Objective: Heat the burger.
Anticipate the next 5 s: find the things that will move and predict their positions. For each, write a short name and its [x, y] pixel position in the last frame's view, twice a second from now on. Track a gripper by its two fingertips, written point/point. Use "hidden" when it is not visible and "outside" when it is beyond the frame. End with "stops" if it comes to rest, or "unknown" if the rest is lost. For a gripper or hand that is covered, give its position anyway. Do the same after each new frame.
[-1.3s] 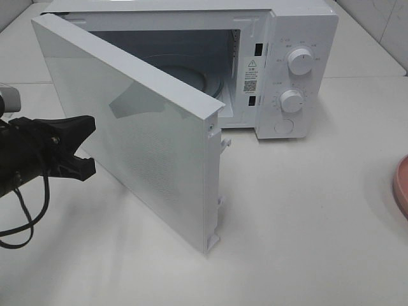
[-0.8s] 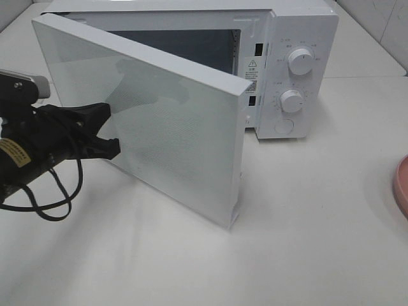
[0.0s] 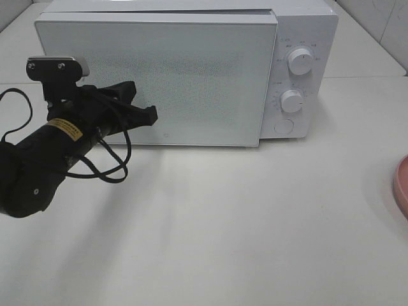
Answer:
black robot gripper: [134, 88]/[155, 115] [150, 82]/[174, 103] [169, 81]/[193, 101] [187, 80]/[212, 99] [205, 84]/[231, 102] [222, 103]/[247, 124] [205, 141]/[222, 167] [169, 161]/[179, 192] [79, 163]/[86, 198] [3, 163]/[8, 201] outside

